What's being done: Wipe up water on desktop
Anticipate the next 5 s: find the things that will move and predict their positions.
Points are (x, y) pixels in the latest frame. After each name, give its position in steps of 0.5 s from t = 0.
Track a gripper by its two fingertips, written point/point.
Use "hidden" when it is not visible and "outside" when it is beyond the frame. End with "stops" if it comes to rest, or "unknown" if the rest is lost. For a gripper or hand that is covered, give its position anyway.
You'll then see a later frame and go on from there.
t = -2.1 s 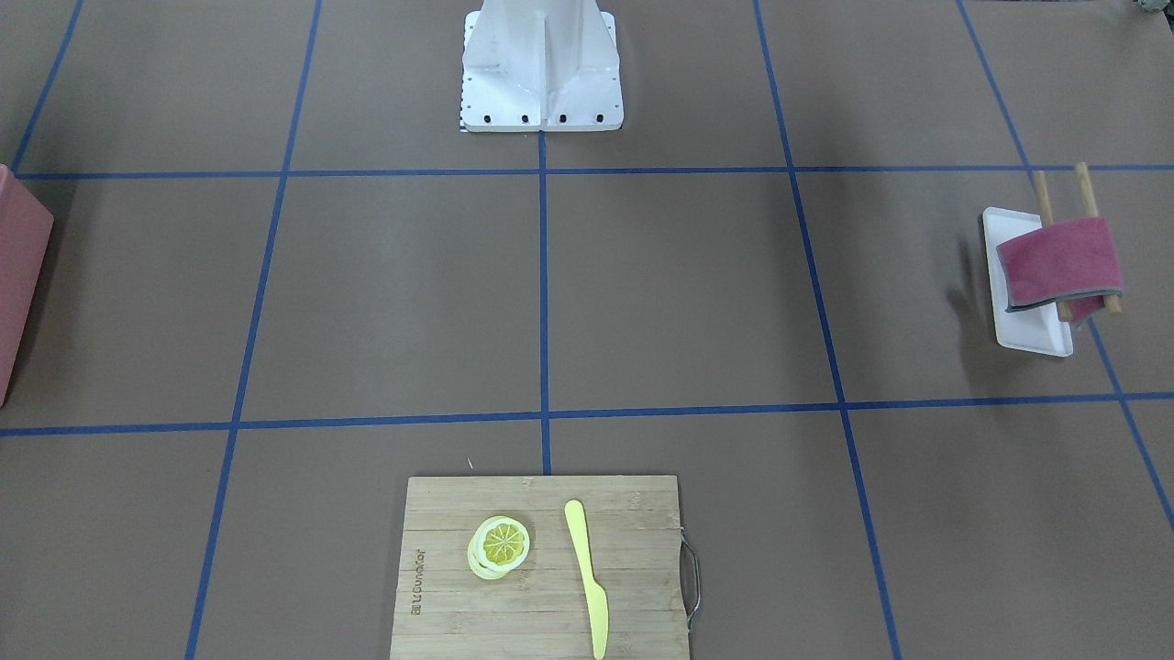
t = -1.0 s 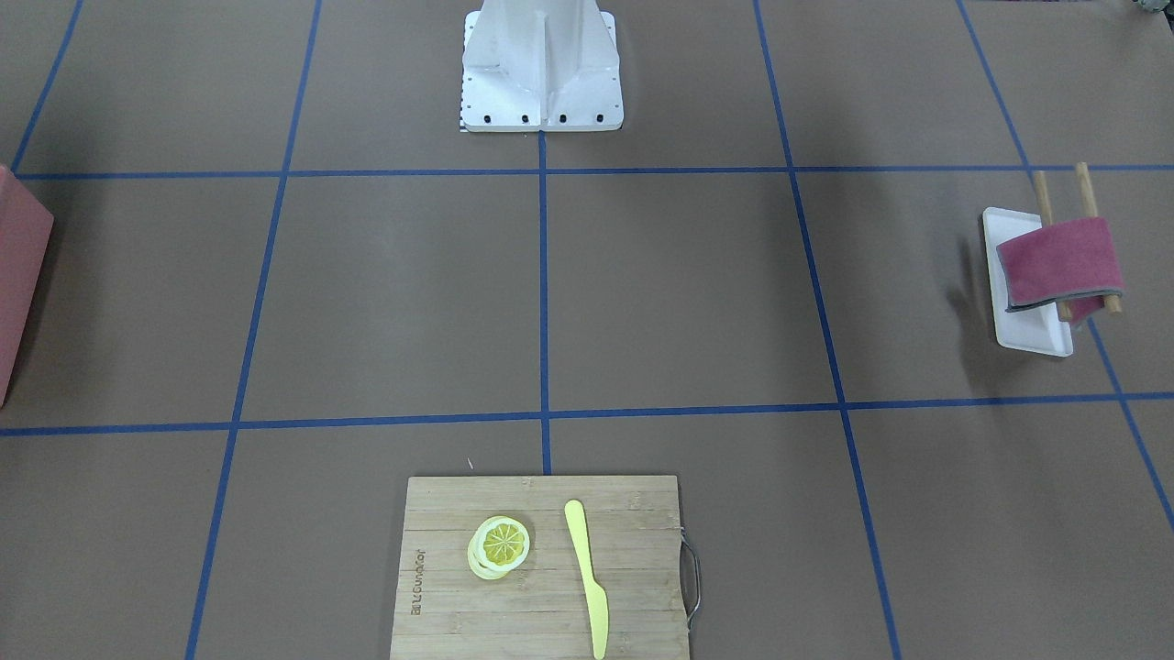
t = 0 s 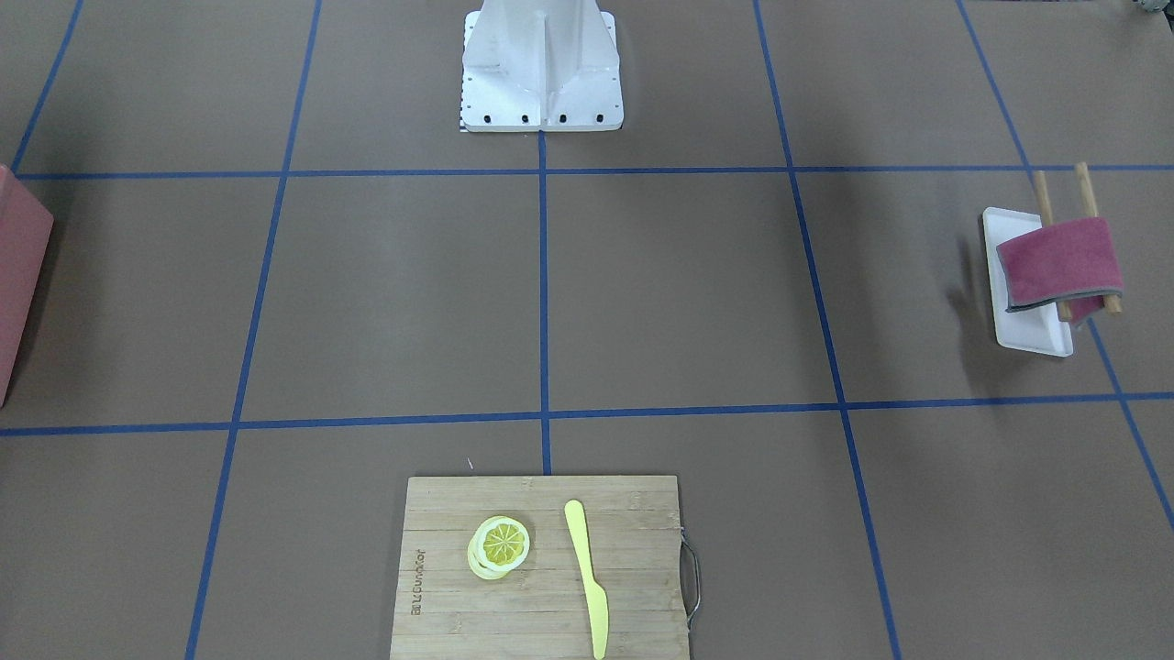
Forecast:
robot's left gripper: outside outside outside/(1158, 270) outside/(1125, 282) (1157, 295)/(1112, 283) (1142, 293)/(1106, 282) (1133, 288)/(1106, 280) (1125, 283)/(1102, 276) (1113, 277)/(1111, 277) (1103, 269)/(1101, 268) (1131, 273)/(1128, 272)

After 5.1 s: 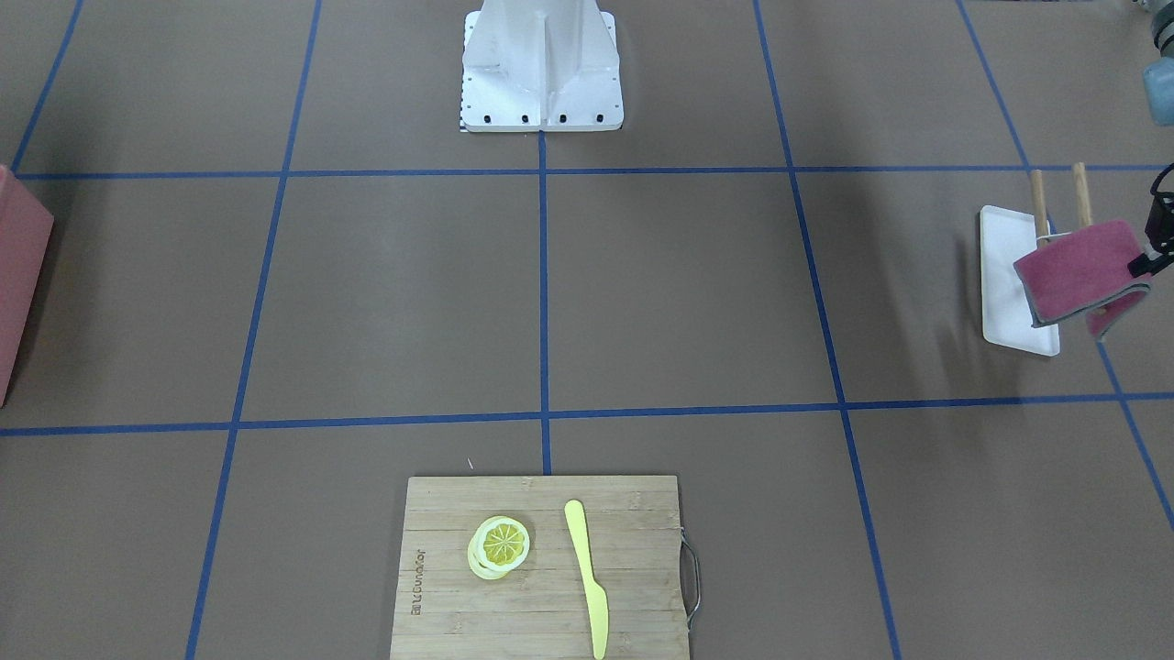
pink cloth: (1084, 277) (1094, 293) (1038, 301) (908, 297) (760, 291) (631, 253) (568, 230) (541, 220) stops
robot's left gripper: (1138, 277)/(1136, 276) (1158, 289)/(1156, 289) (1114, 292)/(1112, 292) (961, 295)/(960, 295) (796, 285)/(795, 285) (667, 250)/(665, 250) (582, 221)/(580, 221) (565, 213)/(563, 213) stops
robot's right gripper: outside outside outside (69, 278)/outside (284, 267)/(215, 327) (428, 251)/(370, 306) (490, 233)/(438, 282) (521, 212)/(472, 258) (530, 211)/(487, 252) (523, 227)/(497, 251) (521, 229)/(497, 252)

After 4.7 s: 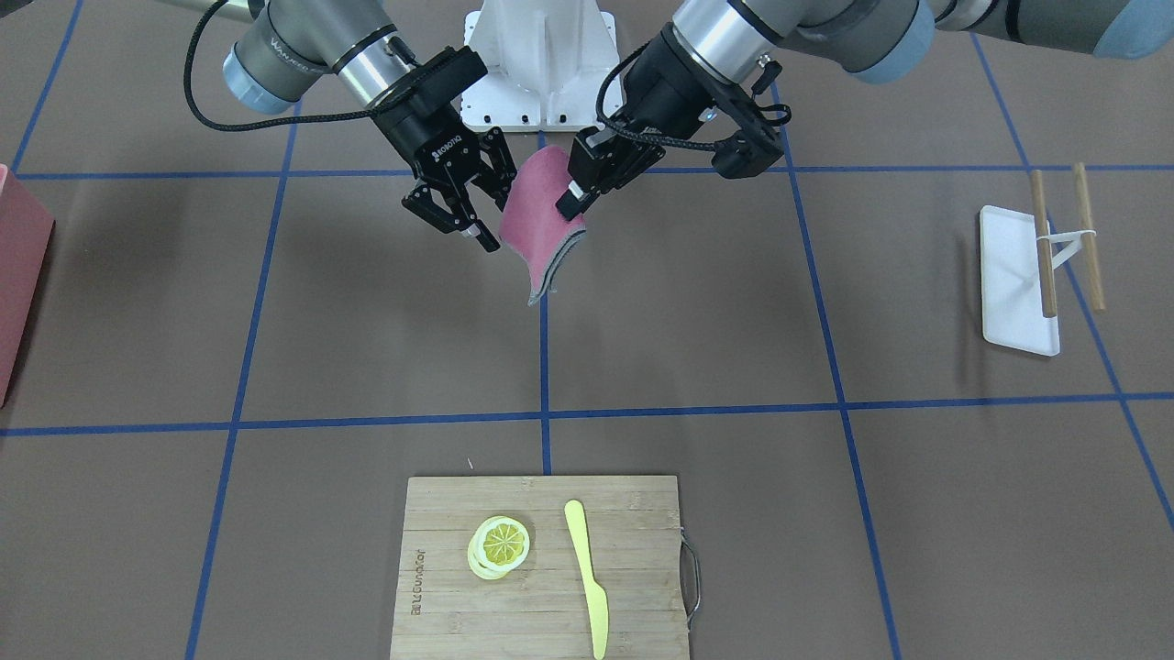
pink cloth: (541, 220) (537, 219) (533, 218) (528, 216) (516, 239) (503, 263) (481, 282) (443, 301) (397, 321) (352, 341) (293, 348)
robot's left gripper: (567, 213)/(565, 214) (564, 212)/(562, 212) (559, 209)/(557, 209) (556, 208)/(554, 208) (559, 210)/(557, 211) (600, 222)/(569, 222) (711, 257)/(653, 251) (888, 306)/(814, 290) (1156, 303)/(1057, 287) outside outside
robot's right gripper: (522, 228)/(498, 251) (521, 229)/(496, 252) (519, 233)/(496, 253) (508, 244)/(506, 246) (501, 249)/(499, 251) (495, 255)/(493, 257) (471, 273)/(469, 275) (415, 315)/(412, 317) (371, 344)/(368, 346) (321, 361)/(318, 362) (231, 327)/(228, 327)

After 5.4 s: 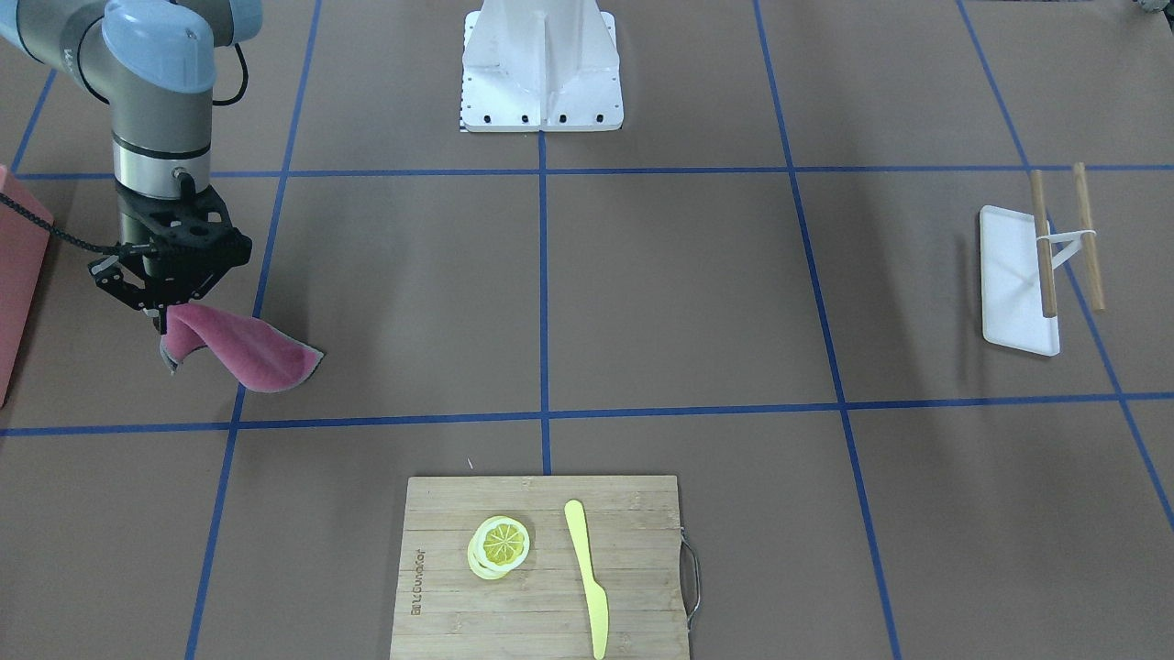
pink cloth: (244, 348) (266, 377) (372, 344) (488, 305) (511, 298) (418, 300) (307, 303) (270, 302) (345, 297) (472, 298) (491, 291)
robot's right gripper: (170, 330)/(166, 331) (210, 374)/(208, 374) (344, 355)/(342, 355) (496, 298)/(494, 299) (509, 283)/(507, 283) (368, 272)/(366, 272) (197, 294)/(194, 294) (165, 284)/(162, 284) (343, 274)/(340, 274) (496, 282)/(493, 283) (561, 272)/(559, 272)

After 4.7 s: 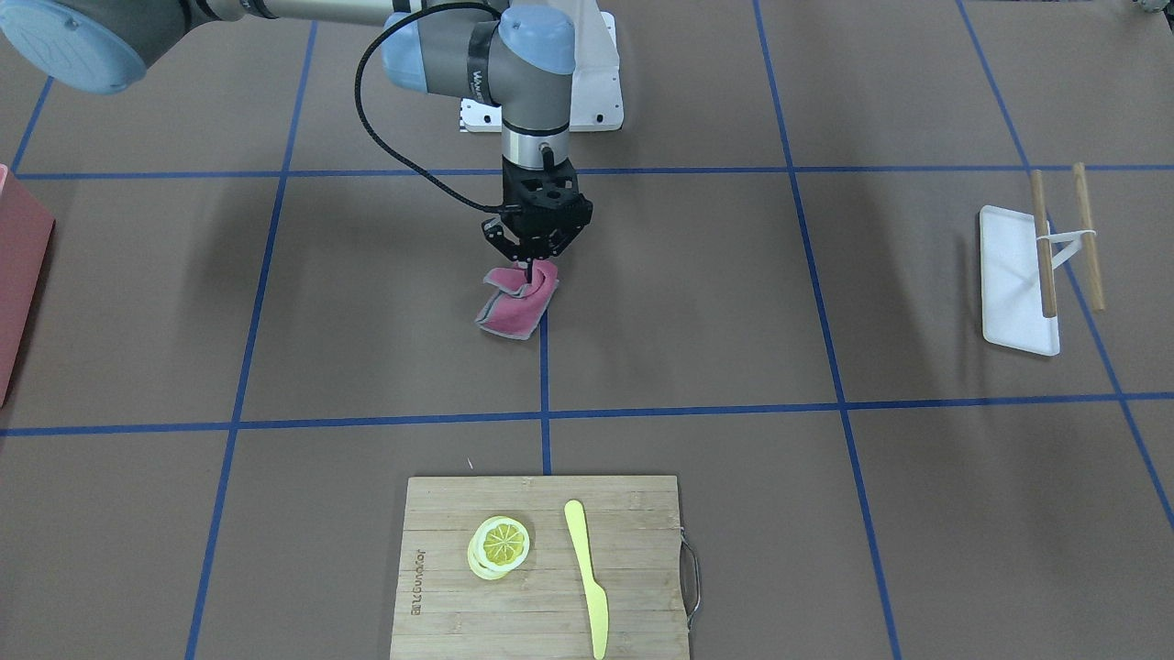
pink cloth: (517, 299) (476, 286) (434, 274) (372, 277) (304, 283) (306, 281) (445, 266) (535, 265) (533, 258) (404, 267) (232, 280)
robot's right gripper: (535, 281)/(533, 281) (535, 269)/(533, 270) (387, 252)/(385, 252) (209, 264)/(206, 264) (134, 269)/(131, 269) (300, 273)/(297, 273) (472, 262)/(469, 262) (562, 257)/(560, 257) (531, 246)/(528, 246) (365, 224)/(362, 225) (191, 245)/(188, 245)

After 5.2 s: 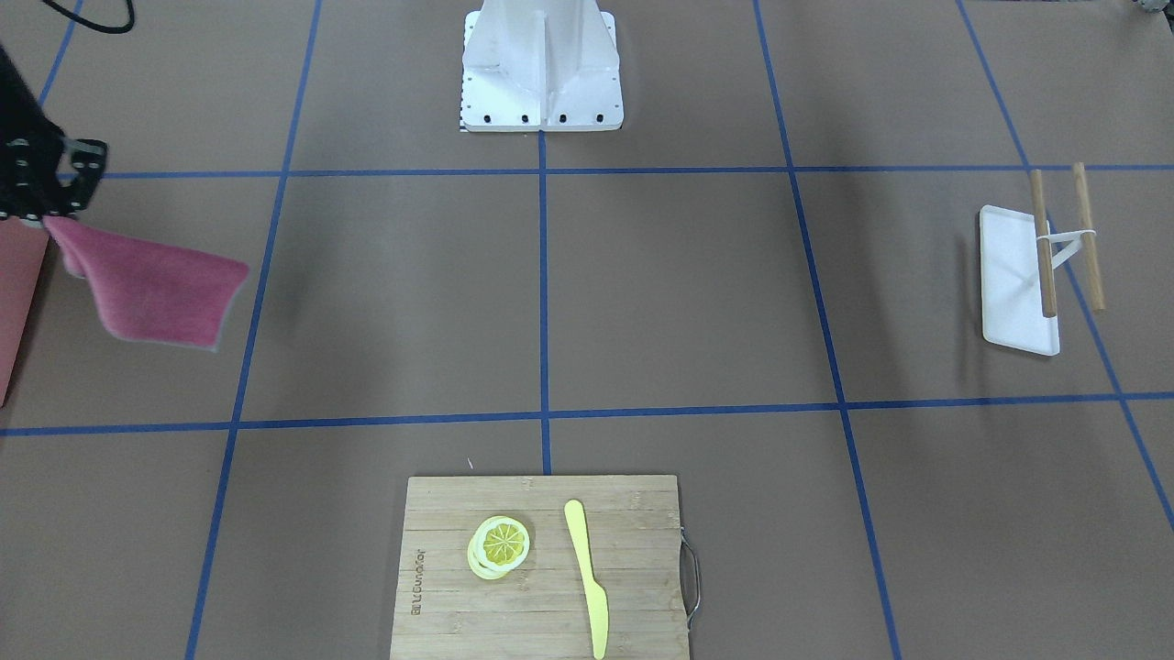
robot's right gripper: (76, 241)/(72, 242) outside outside outside outside outside outside outside outside outside outside

